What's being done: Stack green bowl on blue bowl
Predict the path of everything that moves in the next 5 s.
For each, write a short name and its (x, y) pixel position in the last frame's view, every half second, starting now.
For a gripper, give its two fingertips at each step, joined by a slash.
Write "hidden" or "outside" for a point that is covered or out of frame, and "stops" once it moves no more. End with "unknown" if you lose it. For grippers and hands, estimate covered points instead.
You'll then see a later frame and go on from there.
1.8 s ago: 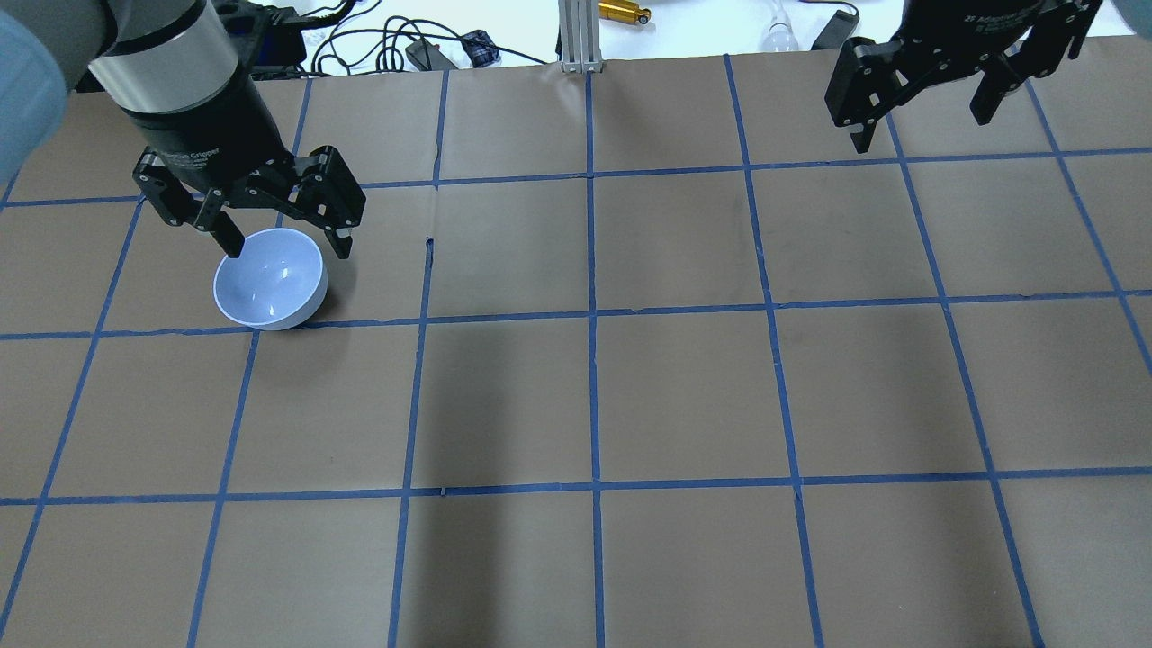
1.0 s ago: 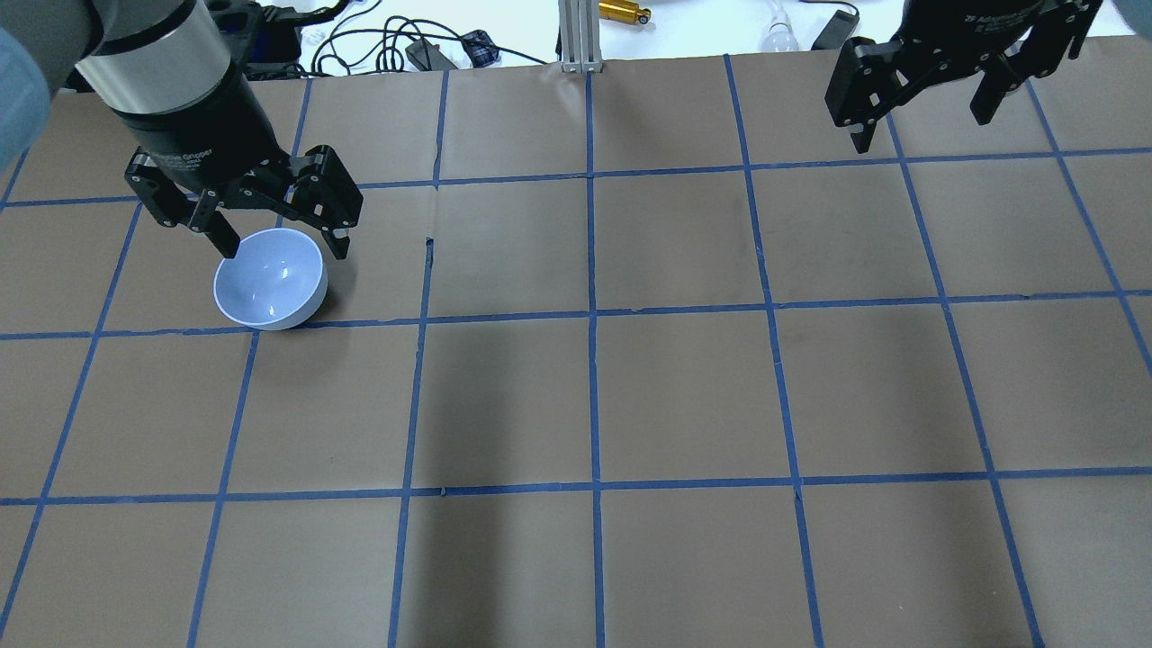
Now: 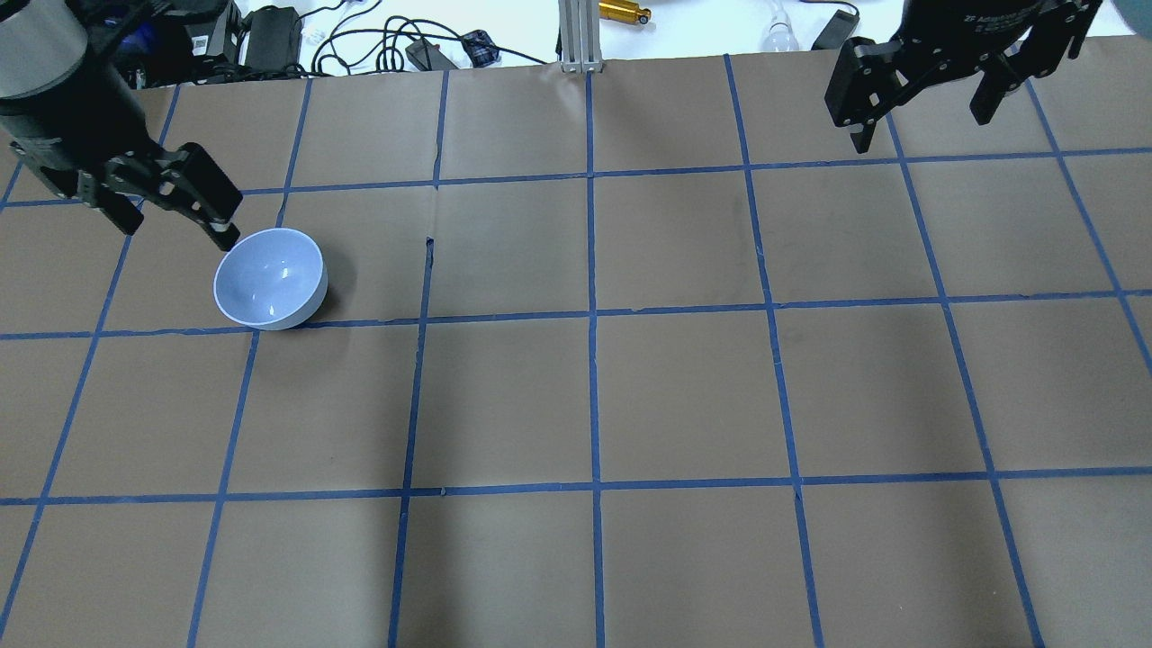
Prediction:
left gripper: (131, 230)/(229, 247) (14, 246)/(68, 269) outside outside outside outside outside outside outside outside outside

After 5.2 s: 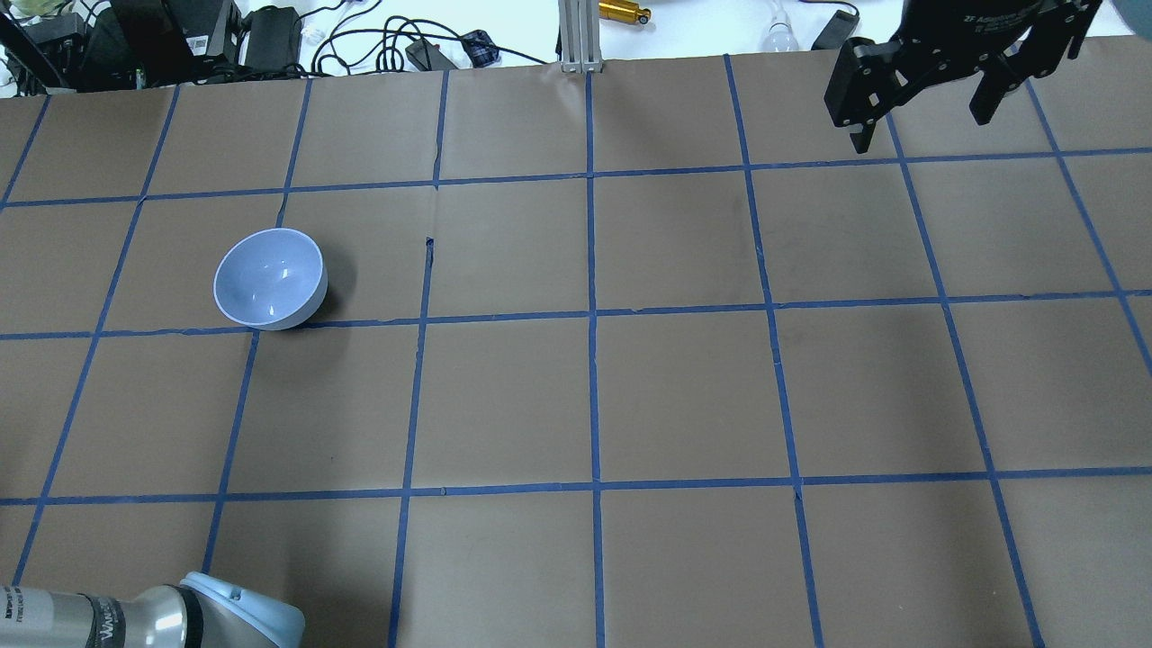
green bowl: hidden hidden hidden hidden hidden hidden (34, 211) (133, 188) (224, 200) (254, 229) (254, 253)
left gripper: outside outside outside outside outside outside (11, 266)/(14, 171) (110, 244)/(124, 148) (206, 254)/(227, 156) (239, 281)/(263, 184) (239, 301)/(266, 207)

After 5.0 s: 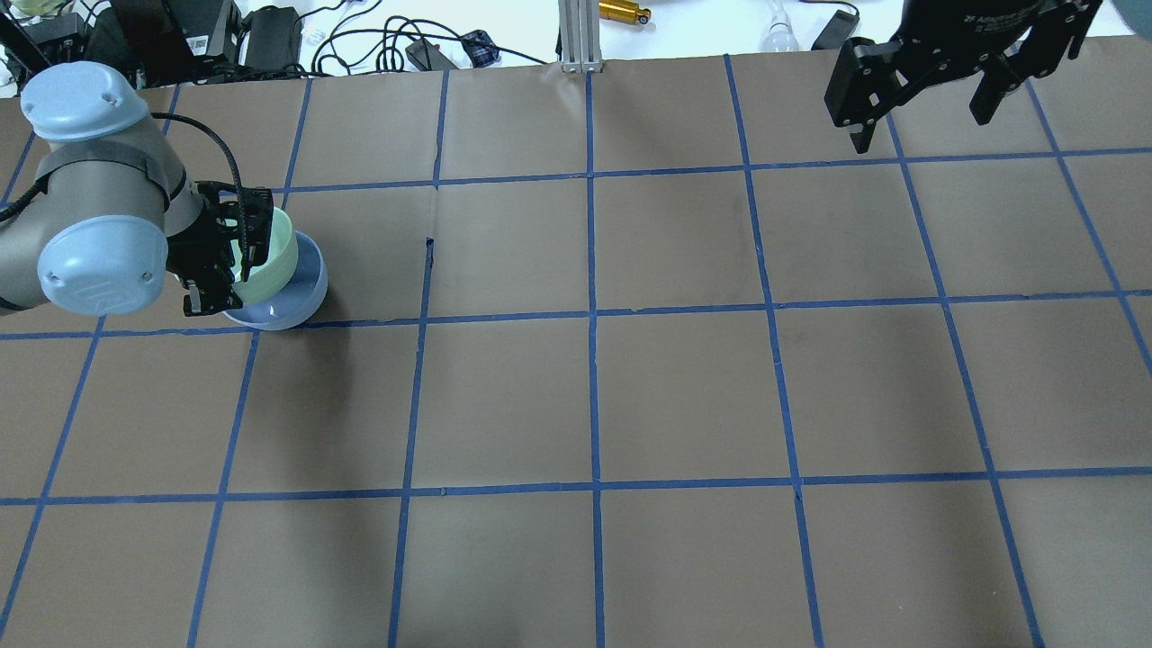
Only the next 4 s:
left gripper: (239, 302)/(266, 209) (245, 309)/(273, 215) (237, 292)/(277, 223) (222, 259)/(280, 232) (207, 226)/(282, 241) (223, 233)/(311, 246) (248, 250)/(346, 249) stops

